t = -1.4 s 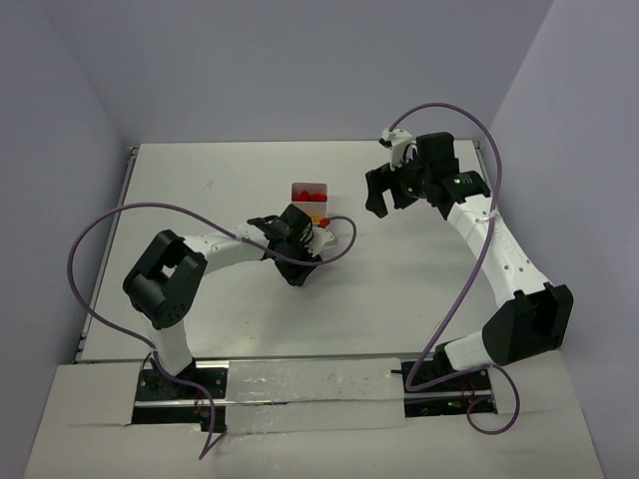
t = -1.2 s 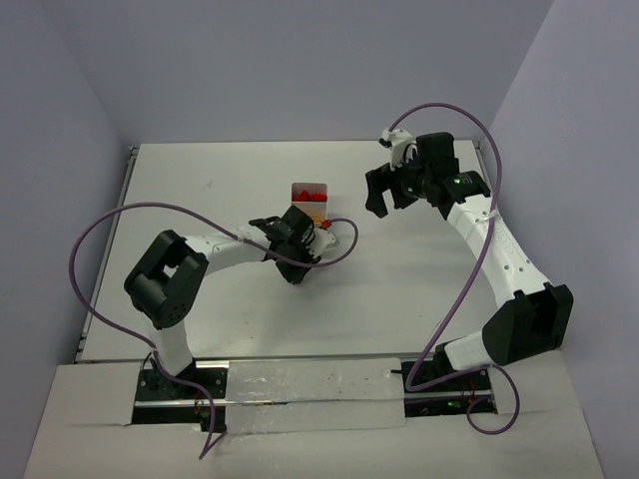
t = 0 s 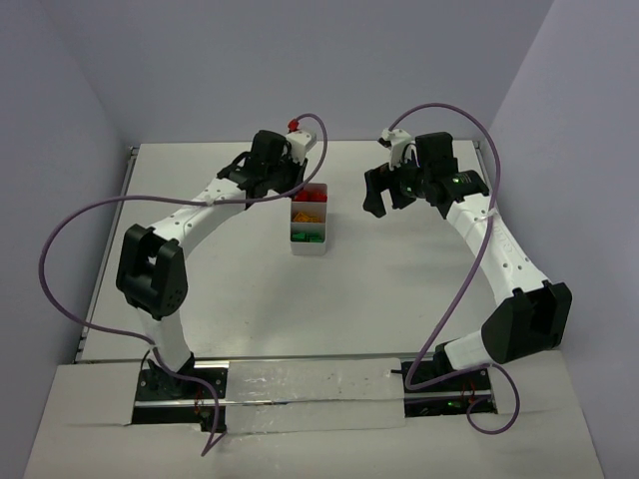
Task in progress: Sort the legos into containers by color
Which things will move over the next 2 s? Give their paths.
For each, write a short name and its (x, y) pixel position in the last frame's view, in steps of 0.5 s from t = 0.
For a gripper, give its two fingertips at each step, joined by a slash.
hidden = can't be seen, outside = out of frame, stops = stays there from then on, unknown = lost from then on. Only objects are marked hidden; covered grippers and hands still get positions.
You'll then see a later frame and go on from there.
robot's left gripper: (299, 185)/(303, 187) (306, 186)/(309, 188) (304, 185)/(315, 192) (284, 167)/(309, 179) (195, 188)/(224, 188)
robot's right gripper: (365, 205)/(391, 191) (365, 206)/(391, 192) (364, 206)/(390, 192) (366, 206)/(392, 191) (394, 198)/(426, 192)

